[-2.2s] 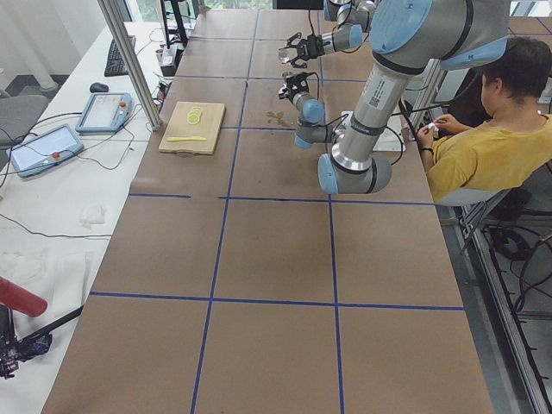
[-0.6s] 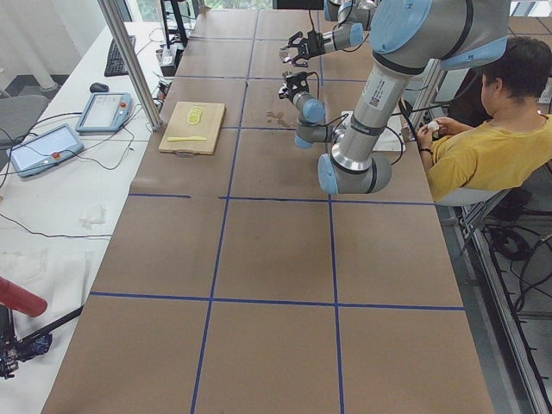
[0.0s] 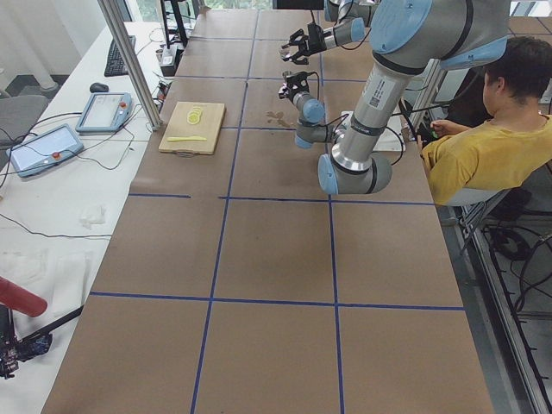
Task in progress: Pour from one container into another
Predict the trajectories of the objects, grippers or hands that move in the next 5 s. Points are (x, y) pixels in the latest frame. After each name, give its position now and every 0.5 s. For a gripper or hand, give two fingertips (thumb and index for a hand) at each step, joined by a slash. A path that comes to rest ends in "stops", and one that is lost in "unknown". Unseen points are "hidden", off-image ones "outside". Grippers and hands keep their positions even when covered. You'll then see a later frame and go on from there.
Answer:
steel jigger: (286, 83) (283, 86) (278, 95) (266, 123) (254, 152) (250, 183) (249, 204) (250, 213) (250, 218) (251, 221) (252, 223)
hand on the right: (434, 129)/(430, 124) (431, 137)/(427, 133) (429, 142)/(424, 139) (431, 142)/(427, 138) (433, 142)/(429, 138) (435, 141)/(432, 137) (438, 135)/(434, 131) (441, 124)/(437, 120) (442, 121)/(438, 116) (441, 124)/(437, 120) (440, 128)/(436, 123)
robot's left gripper: (285, 86)/(289, 85) (282, 90)/(286, 89) (274, 99)/(278, 97) (256, 123)/(259, 120) (244, 153)/(246, 151) (241, 192)/(242, 189) (242, 212)/(243, 207) (243, 220)/(244, 216) (244, 225)/(245, 220) (246, 227)/(247, 222) (247, 228)/(248, 224)

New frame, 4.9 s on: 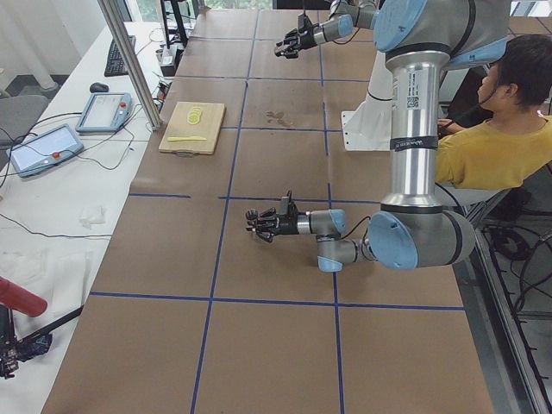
small clear glass cup: (279, 48) (279, 48) (279, 48) (279, 48) (279, 48) (279, 48) (279, 49) (279, 49) (279, 50) (278, 53) (276, 60)
robot's left gripper: (247, 228)/(248, 224) (247, 229)/(248, 224) (248, 230)/(249, 225) (249, 238)/(254, 220) (253, 242)/(258, 222) (262, 240)/(267, 219) (275, 250)/(282, 228) (280, 267)/(287, 242) (264, 268)/(271, 244) (220, 259)/(230, 237) (185, 247)/(197, 226)

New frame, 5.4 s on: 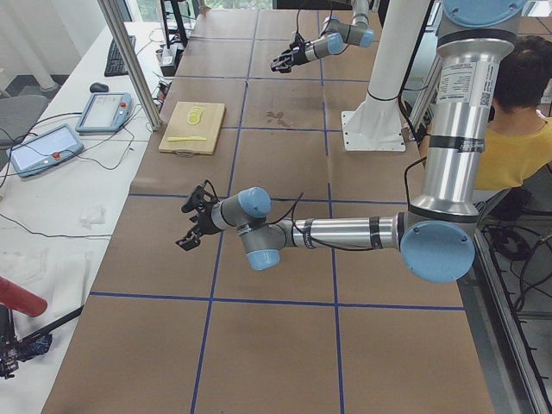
small clear glass cup: (275, 65) (275, 71) (275, 75) (275, 76) (274, 76) (274, 77) stops
robot's left gripper: (179, 243)/(191, 222) (174, 245)/(187, 222) (165, 236)/(177, 213) (164, 232)/(176, 209) (164, 230)/(176, 207) stops
robot's right gripper: (271, 69)/(272, 62) (271, 77)/(272, 70) (271, 80)/(273, 74) (271, 82)/(272, 76) (270, 81)/(272, 76) (269, 80)/(271, 74) (269, 80)/(271, 75) (270, 81)/(272, 76) stops

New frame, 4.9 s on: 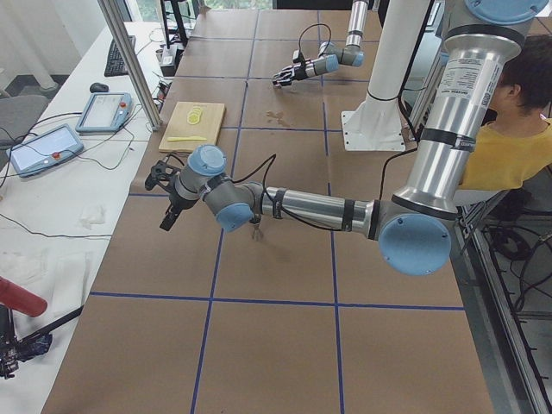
robot's left gripper: (164, 226)/(177, 204) (164, 226)/(177, 204) (165, 225)/(178, 203) (166, 226)/(179, 203) (168, 228)/(180, 206) (170, 232)/(182, 209) (170, 234)/(183, 211) (173, 238)/(187, 216) (180, 246)/(193, 223) (179, 264)/(193, 239) (195, 302)/(211, 273)
robot's right gripper: (272, 83)/(274, 78) (275, 84)/(277, 75) (285, 80)/(286, 70) (292, 64)/(291, 56) (288, 57)/(288, 50) (274, 53)/(275, 44) (258, 42)/(259, 34) (243, 33)/(244, 24) (247, 20)/(246, 12) (261, 11)/(258, 4) (271, 10)/(267, 5)

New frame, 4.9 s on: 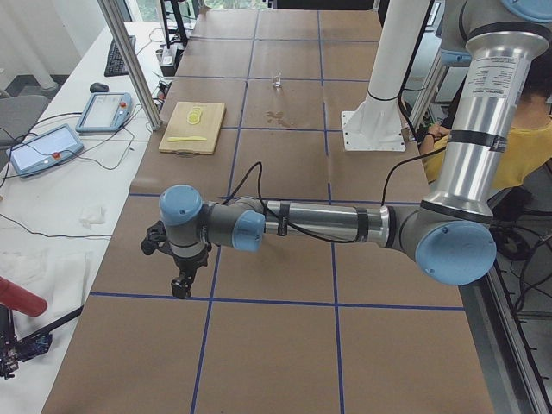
hand on the left: (442, 129)/(440, 123) (442, 128)/(440, 123) (442, 127)/(440, 123) (442, 127)/(439, 122) (442, 126)/(438, 122) (442, 125)/(439, 121) (443, 125)/(440, 120) (443, 122)/(440, 116) (443, 117)/(438, 105) (443, 112)/(436, 94) (441, 119)/(436, 109)
hand on the right: (437, 131)/(432, 133) (437, 131)/(432, 133) (437, 130)/(432, 133) (437, 129)/(432, 133) (437, 129)/(432, 133) (438, 128)/(432, 131) (438, 127)/(433, 129) (438, 125)/(433, 126) (439, 121)/(433, 120) (439, 117)/(433, 114) (437, 122)/(431, 120)
robot's left gripper: (189, 294)/(204, 266) (224, 317)/(237, 287) (244, 316)/(254, 285) (261, 321)/(265, 289) (265, 302)/(266, 271) (268, 286)/(271, 257) (268, 292)/(274, 263) (264, 295)/(270, 266) (263, 293)/(269, 264) (264, 293)/(270, 264) (268, 303)/(272, 271)
robot's right gripper: (270, 10)/(266, 5) (275, 10)/(270, 5) (282, 12)/(278, 7) (282, 11)/(279, 5) (282, 8)/(280, 1) (282, 8)/(281, 1) (278, 9)/(276, 3) (276, 14)/(274, 8) (281, 15)/(279, 8) stops

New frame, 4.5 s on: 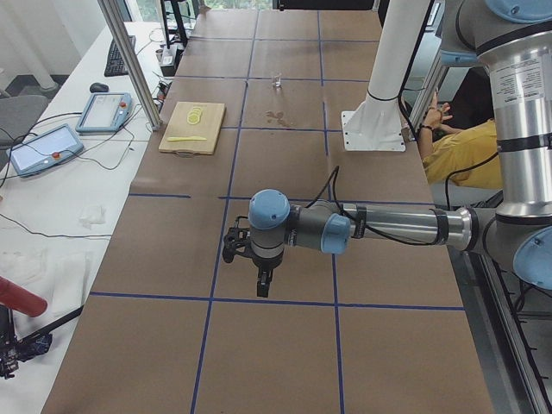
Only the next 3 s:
hand on the left: (443, 112)/(436, 94) (441, 119)/(436, 108) (437, 124)/(434, 119) (429, 125)/(426, 120) stops
hand on the right: (439, 117)/(433, 114) (437, 122)/(431, 120) (436, 126)/(431, 125) stops
robot's left gripper: (264, 293)/(270, 264) (268, 303)/(272, 271) (266, 305)/(270, 272) (263, 301)/(268, 268) (263, 301)/(268, 269) (263, 302)/(268, 269) (262, 306)/(267, 273)

